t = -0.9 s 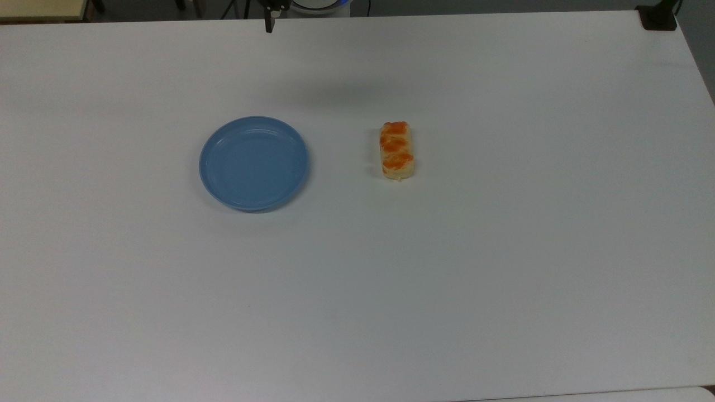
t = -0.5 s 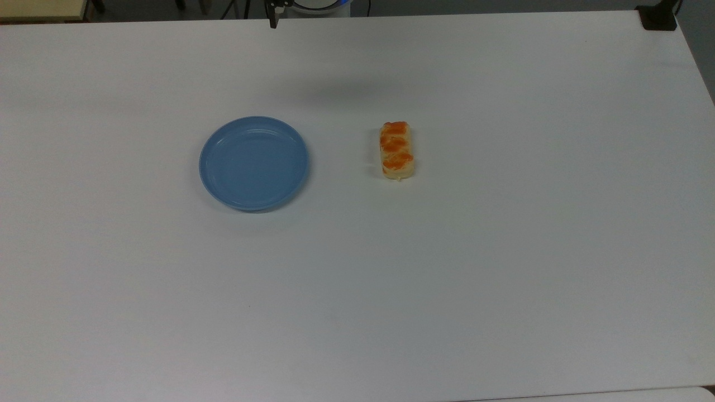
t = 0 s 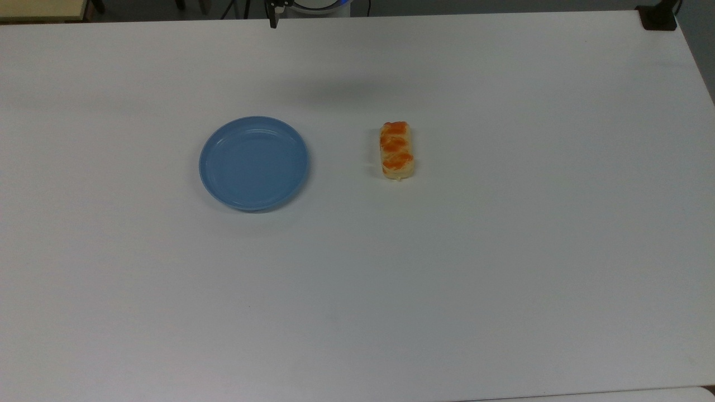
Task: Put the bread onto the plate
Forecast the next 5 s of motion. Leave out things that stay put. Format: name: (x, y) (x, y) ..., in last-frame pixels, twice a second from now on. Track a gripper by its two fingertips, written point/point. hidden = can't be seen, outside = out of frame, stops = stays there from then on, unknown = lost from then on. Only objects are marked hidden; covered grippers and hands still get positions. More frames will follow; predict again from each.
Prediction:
golden bread roll: (397, 151) (397, 151) (397, 151) (397, 151) (397, 151) (397, 151) (397, 151) (397, 151) (397, 151) (399, 154) (359, 146)
gripper: (210, 16)/(271, 25) (210, 16)/(271, 25) (209, 16)/(270, 25) (209, 16)/(270, 25) (210, 15)/(272, 20) (270, 30)/(329, 28) (345, 103)/(396, 99) (366, 140)/(414, 137) (383, 143)/(428, 140) (393, 149)/(413, 148) (360, 139)/(367, 139)

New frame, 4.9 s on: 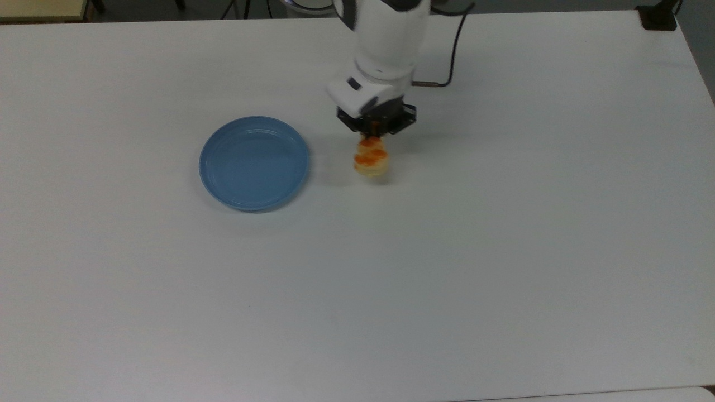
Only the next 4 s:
golden bread roll: (373, 148) (282, 133) (260, 152) (247, 166) stops
gripper: (373, 143)/(380, 143) (282, 127)/(289, 128) (264, 148)/(270, 148) (248, 165)/(253, 165) (229, 165)/(259, 167) (197, 115)/(248, 127) (177, 51)/(235, 68) outside/(245, 9) (187, 9)/(251, 17)

